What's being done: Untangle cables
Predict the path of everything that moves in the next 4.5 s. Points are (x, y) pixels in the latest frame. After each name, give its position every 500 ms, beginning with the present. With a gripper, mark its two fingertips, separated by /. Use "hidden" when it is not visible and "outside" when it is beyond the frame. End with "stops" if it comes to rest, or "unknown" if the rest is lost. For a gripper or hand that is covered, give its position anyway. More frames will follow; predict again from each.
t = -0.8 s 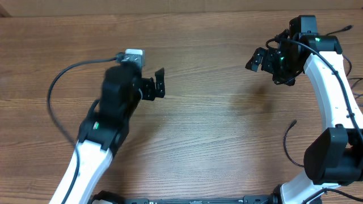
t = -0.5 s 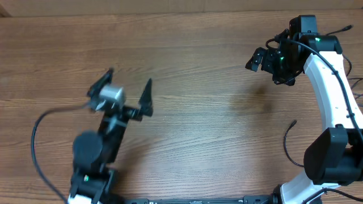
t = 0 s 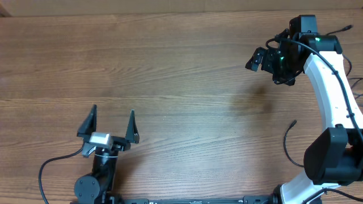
robot's left gripper: (97, 105)/(132, 110) (103, 118)/(132, 120) stops
robot's right gripper: (248, 67)/(272, 77) (248, 67)/(272, 77) (248, 67)/(272, 77) (248, 68)/(272, 78) (244, 44)/(273, 40) (249, 79)/(281, 67) (245, 112)/(274, 100) (242, 124)/(268, 115) (246, 121)/(275, 111) (246, 121)/(275, 111)

